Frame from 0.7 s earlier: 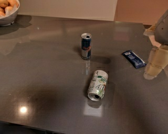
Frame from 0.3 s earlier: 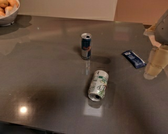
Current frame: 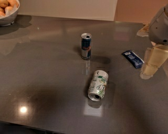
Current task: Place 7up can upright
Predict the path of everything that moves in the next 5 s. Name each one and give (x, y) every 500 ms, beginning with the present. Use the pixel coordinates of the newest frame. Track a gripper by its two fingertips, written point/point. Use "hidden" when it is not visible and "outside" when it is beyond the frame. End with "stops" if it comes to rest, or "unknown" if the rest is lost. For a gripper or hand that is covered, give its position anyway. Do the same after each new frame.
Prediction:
white and green 7up can: (98, 86) (98, 86) (98, 86) (98, 86) (98, 86) (98, 86) (98, 86) (98, 86) (97, 85) (96, 83) (97, 79)
robot gripper with cream fingers: (137, 35)/(143, 78) (119, 40)/(133, 84) (104, 47)/(125, 88) (89, 54)/(118, 91) (81, 62)/(116, 95) (78, 71)/(118, 99) (76, 76)/(119, 100) (78, 81)/(116, 99) (85, 88)/(105, 97) (84, 85)/(103, 95) (84, 77)/(101, 90)

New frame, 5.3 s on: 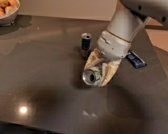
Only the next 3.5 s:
white and green 7up can: (97, 75) (98, 75) (98, 76) (96, 77) (98, 78) (98, 79) (99, 80) (99, 80)
robot gripper with cream fingers: (84, 71)/(100, 86) (87, 66)/(98, 85) (90, 64)/(95, 84) (93, 65)/(93, 84) (96, 66)/(95, 85) (97, 67)/(96, 85) (99, 68)/(97, 86) (100, 69)/(98, 86)

